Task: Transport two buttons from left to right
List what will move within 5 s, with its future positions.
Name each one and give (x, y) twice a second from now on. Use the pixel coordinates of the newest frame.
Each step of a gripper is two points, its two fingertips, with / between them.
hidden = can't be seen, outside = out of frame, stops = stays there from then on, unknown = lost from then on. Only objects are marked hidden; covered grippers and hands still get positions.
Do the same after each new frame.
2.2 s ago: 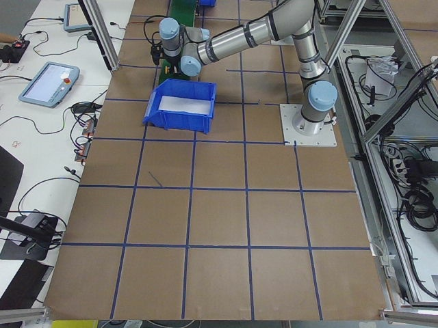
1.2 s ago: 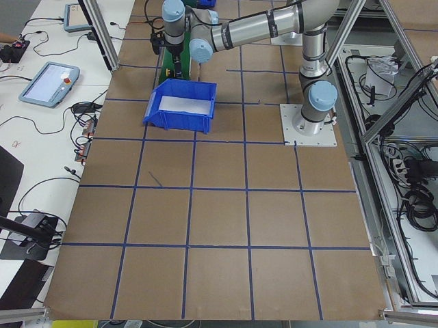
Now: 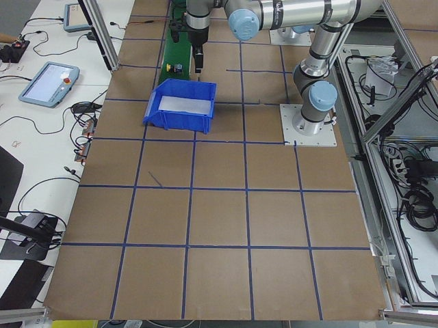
yellow-capped black push button: (174, 68) (175, 67) (175, 65) (175, 63) (175, 61) (175, 59) (176, 57) (176, 56) (176, 54) (177, 52) (177, 50)
robot's left gripper: (198, 73)/(196, 58) (201, 75)/(197, 59) (206, 75)/(202, 58) (206, 64)/(202, 48) (206, 52)/(202, 37) (205, 54)/(202, 40) (199, 52)/(197, 38) (196, 51)/(195, 36) (198, 49)/(197, 35) (200, 48)/(199, 35) (203, 46)/(202, 33)

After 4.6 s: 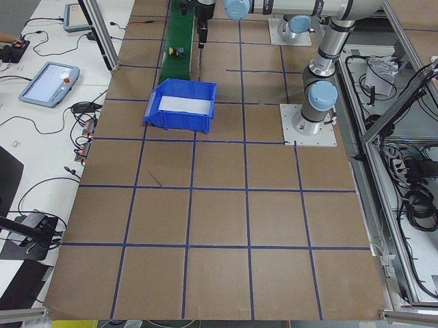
yellow-capped black push button: (177, 52) (177, 50) (177, 48) (177, 47) (177, 45) (177, 44) (177, 42) (178, 41) (178, 39) stops
robot's left gripper: (200, 49)/(199, 35) (203, 46)/(202, 33) (204, 46)/(204, 33) (205, 47)/(204, 33) (204, 48)/(204, 35) (205, 48)/(205, 35) (206, 48)/(206, 35) (205, 51)/(205, 37) (204, 53)/(205, 40) (204, 54)/(205, 40) (207, 56)/(207, 43)
robot's right gripper: (208, 2)/outside (208, 2)/outside (208, 2)/outside (202, 4)/outside (203, 5)/outside (203, 6)/outside (205, 7)/outside (208, 10)/(208, 1) (208, 10)/(208, 2) (208, 10)/(208, 2) (205, 9)/(204, 0)

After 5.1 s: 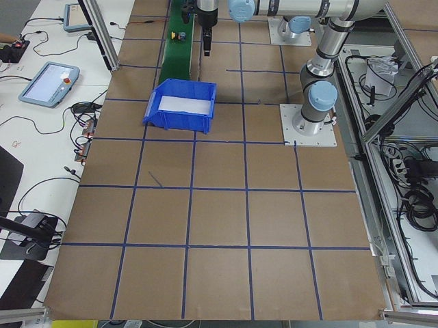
yellow-capped black push button: (179, 36) (179, 34) (179, 33) (179, 31) (179, 30) (179, 29) (180, 23) (180, 16) hidden hidden hidden
robot's right gripper: (202, 8)/outside (186, 14)/(186, 6) (181, 22)/(182, 14) (180, 28)/(182, 20) (180, 31)/(182, 23) (180, 33)/(183, 25) (182, 31)/(183, 28) (182, 23)/(183, 19) outside outside outside

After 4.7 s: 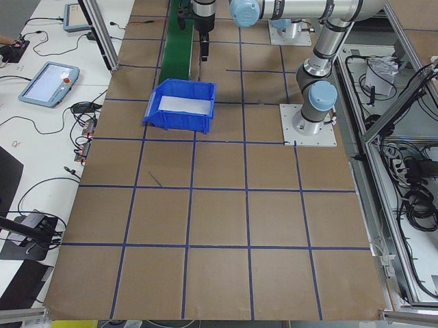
robot's left gripper: (204, 61)/(203, 46) (204, 61)/(203, 46) (204, 62)/(203, 47) (203, 65)/(202, 50) (201, 67)/(201, 52) stops

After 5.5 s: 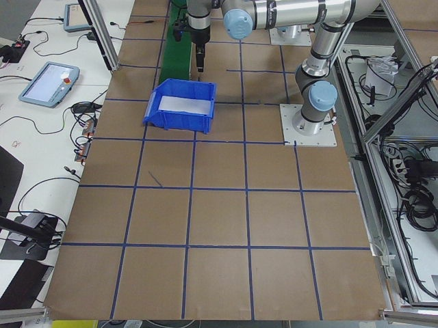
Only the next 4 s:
robot's left gripper: (201, 72)/(201, 58) (197, 81)/(198, 67) (195, 79)/(196, 64) (194, 69)/(195, 53) stops

